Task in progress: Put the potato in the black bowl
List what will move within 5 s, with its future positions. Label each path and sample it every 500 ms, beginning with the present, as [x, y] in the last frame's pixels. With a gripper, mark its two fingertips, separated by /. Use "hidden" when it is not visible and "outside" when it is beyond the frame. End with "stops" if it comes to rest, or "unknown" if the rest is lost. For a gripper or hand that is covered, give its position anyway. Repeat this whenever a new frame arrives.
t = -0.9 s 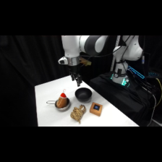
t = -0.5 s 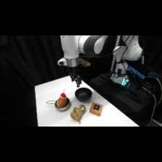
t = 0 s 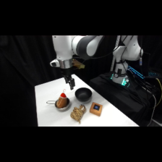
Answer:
brown plush potato with red hat: [62, 101] [62, 101] [62, 101] [62, 101] [63, 101] [63, 100] [64, 91] [70, 83] [79, 84] [82, 90] [84, 92]
black robot gripper: [72, 89]/[67, 83] [65, 97]/[62, 91] [62, 102]/[59, 96] [62, 104]/[59, 98] [61, 103]/[60, 100] [61, 100]/[60, 98] [62, 91]/[62, 89] [69, 83]/[68, 81] [78, 84]/[77, 82] [82, 88]/[80, 86] [83, 89]/[79, 85]

